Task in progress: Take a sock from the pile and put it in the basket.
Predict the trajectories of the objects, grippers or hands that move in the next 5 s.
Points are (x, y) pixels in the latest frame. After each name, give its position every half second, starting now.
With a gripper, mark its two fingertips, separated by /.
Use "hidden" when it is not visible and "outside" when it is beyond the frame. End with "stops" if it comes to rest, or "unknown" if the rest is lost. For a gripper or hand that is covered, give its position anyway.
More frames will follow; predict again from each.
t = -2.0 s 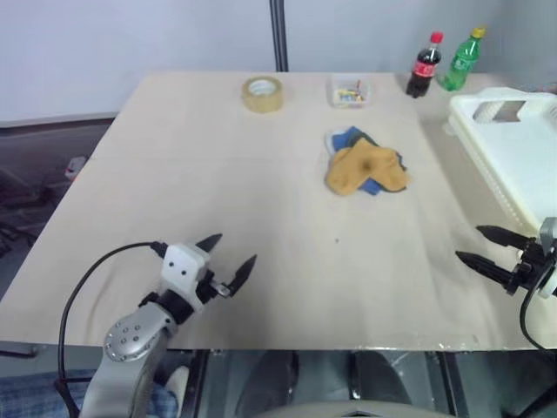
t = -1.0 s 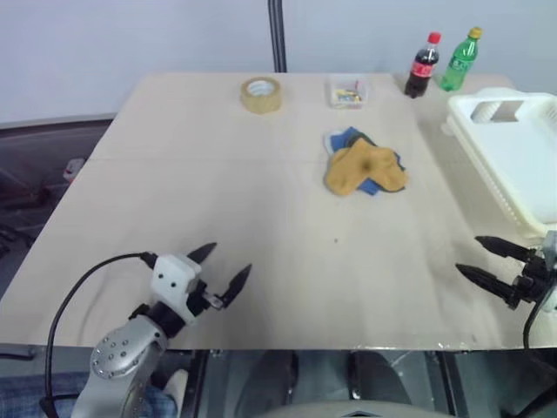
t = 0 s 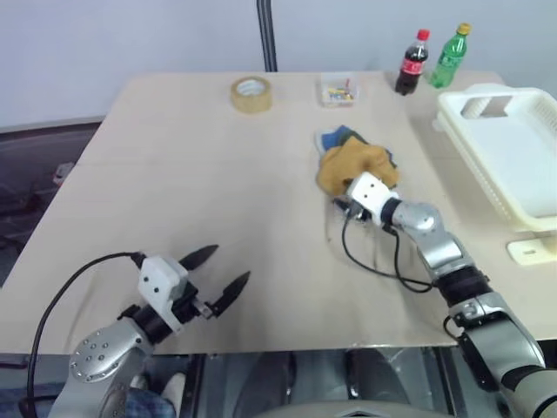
mustard yellow sock: (342, 168) (341, 168) (339, 169) (346, 185) (332, 221) (334, 221) (339, 231) (344, 259) (351, 258) (360, 259) (364, 260)
left gripper: (218, 245)/(251, 271) (217, 246)/(250, 272) (217, 247)/(250, 273) (215, 253)/(249, 277) (223, 244)/(254, 272) (225, 243)/(257, 270) (227, 242)/(258, 270) (230, 243)/(260, 271) (232, 240)/(261, 268) stops
right gripper: (343, 181)/(332, 200) (339, 187)/(336, 191) (329, 185)/(324, 197) (337, 210)/(333, 213) (288, 218)/(272, 238) (342, 203)/(328, 217) (366, 216)/(359, 222) (374, 252)/(372, 256) (384, 252)/(374, 260) (398, 254)/(378, 268) (408, 241)/(383, 258)

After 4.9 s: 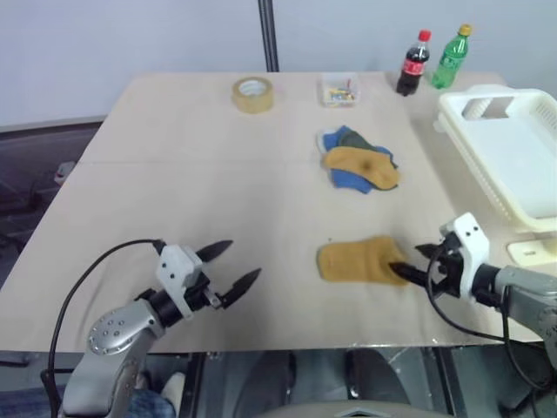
mustard yellow sock: (364, 165) (361, 165) (358, 165) (355, 165) (355, 164) (355, 162) (354, 163) (352, 164) (366, 157) (370, 157) (370, 154)
dark green sock: (368, 159) (365, 158) (362, 157) (359, 156) (359, 155) (359, 154) (359, 155) (359, 155) (364, 147) stops
left gripper: (233, 240)/(262, 268) (232, 235)/(262, 263) (230, 230)/(261, 258) (229, 226)/(262, 254) (231, 227)/(264, 256) (232, 227)/(265, 257) (234, 229)/(266, 258) (235, 231)/(266, 259) stops
right gripper: (414, 247)/(388, 265) (384, 215)/(364, 230) (355, 183)/(339, 195) (330, 158)/(320, 165) (327, 159)/(323, 163) (320, 159)/(315, 165) (320, 155)/(316, 161) (320, 153)/(316, 158) (344, 150)/(337, 157) (348, 152)/(341, 157) (347, 145)/(343, 150)

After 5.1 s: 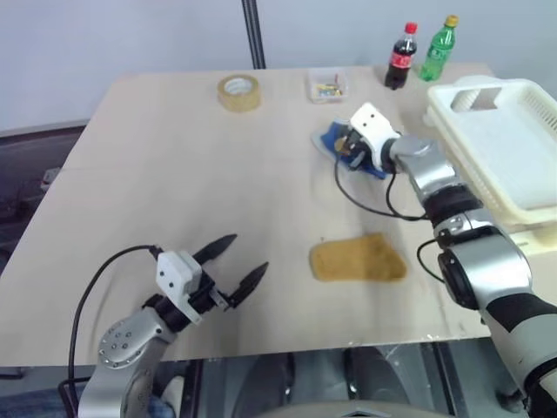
mustard yellow sock: (370, 153) (366, 160) (361, 167) (359, 167) (356, 168) (358, 170) (359, 169) (356, 165) (343, 170) (321, 194) (299, 218)
dark green sock: (368, 145) (375, 151) (359, 156) (359, 156) (357, 156) (357, 156) (357, 156) (360, 158) stops
left gripper: (238, 234)/(269, 262) (239, 234)/(270, 262) (239, 233)/(271, 262) (238, 233)/(270, 260) (238, 232)/(269, 259) (237, 234)/(268, 261) (237, 234)/(268, 262) (238, 235)/(268, 262) (235, 232)/(266, 258) (228, 224)/(258, 247) (221, 216)/(250, 236)
right gripper: (347, 143)/(343, 148) (352, 142)/(347, 147) (345, 155)/(339, 168) (339, 154)/(333, 165) (339, 152)/(330, 170) (333, 149)/(327, 164) (333, 149)/(329, 156) (334, 146)/(331, 150) (334, 151)/(330, 156) (329, 181)/(323, 188) (324, 210)/(316, 220)

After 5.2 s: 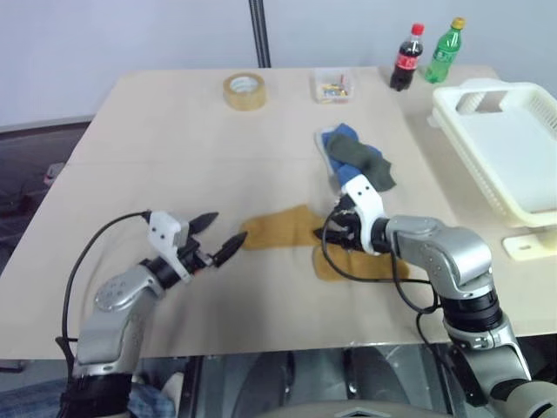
mustard yellow sock: (291, 228) (292, 227) (291, 228) (296, 226) (337, 224) (362, 245) (370, 258) (370, 261) stops
left gripper: (218, 212)/(247, 232) (228, 215)/(253, 227) (241, 235)/(248, 239) (257, 244)/(260, 246) (287, 234)/(290, 236) (311, 246)/(314, 248) (321, 258)/(325, 260) (319, 257)/(331, 270) (311, 261)/(331, 281) (322, 266)/(335, 276) (333, 264)/(342, 270)
right gripper: (322, 222)/(313, 233) (328, 222)/(324, 227) (328, 222)/(325, 226) (329, 216)/(327, 219) (384, 220)/(382, 223) (411, 244)/(408, 247) (418, 259)/(416, 261) (417, 232)/(406, 243) (394, 232)/(381, 248) (375, 244)/(365, 259) (370, 244)/(361, 258)

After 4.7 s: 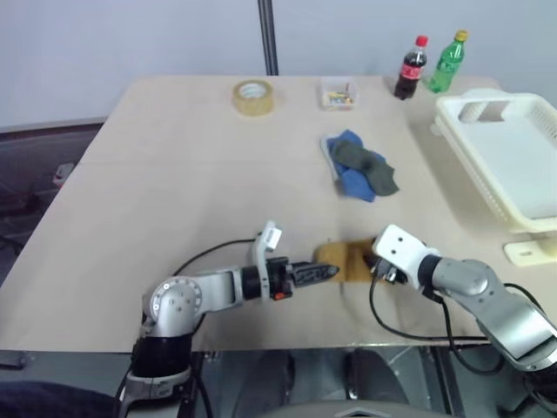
mustard yellow sock: (365, 261) (366, 261) (366, 261) (366, 261) (367, 261) (369, 260) (374, 260) (376, 258) stops
mustard yellow sock: (366, 261) (367, 261) (366, 260) (367, 260) (368, 260) (370, 259) (375, 260) (378, 257) stops
left gripper: (332, 266)/(339, 270) (335, 262)/(344, 269) (326, 248)/(337, 253) (327, 249)/(343, 262) (331, 254)/(351, 273) (339, 245)/(346, 248) (348, 258)/(354, 261) (359, 244)/(364, 246) (375, 235)/(380, 236) (386, 237)/(391, 239) (392, 239)/(397, 240)
right gripper: (372, 243)/(363, 258) (369, 244)/(359, 258) (367, 245)/(358, 258) (367, 245)/(357, 258) (366, 245)/(357, 258) (366, 245)/(357, 258) (367, 245)/(358, 258) (387, 235)/(374, 251) (402, 239)/(386, 256) (396, 241)/(379, 257) (386, 245)/(368, 261)

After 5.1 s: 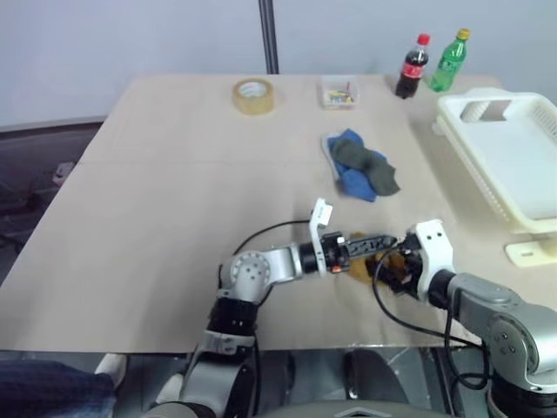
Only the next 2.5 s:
mustard yellow sock: (379, 257) (381, 255) (405, 237) (477, 192) (543, 165) (537, 183)
mustard yellow sock: (379, 256) (382, 254) (406, 237) (478, 191) (543, 164) (537, 182)
left gripper: (393, 239)/(398, 240) (377, 237)/(384, 246) (331, 222)/(348, 260) (346, 214)/(366, 255) (355, 208)/(377, 249) (354, 206)/(377, 247)
right gripper: (383, 246)/(366, 262) (377, 252)/(372, 257) (405, 236)/(402, 241) (478, 188)/(474, 193) (547, 154)/(544, 159) (535, 165)/(532, 169)

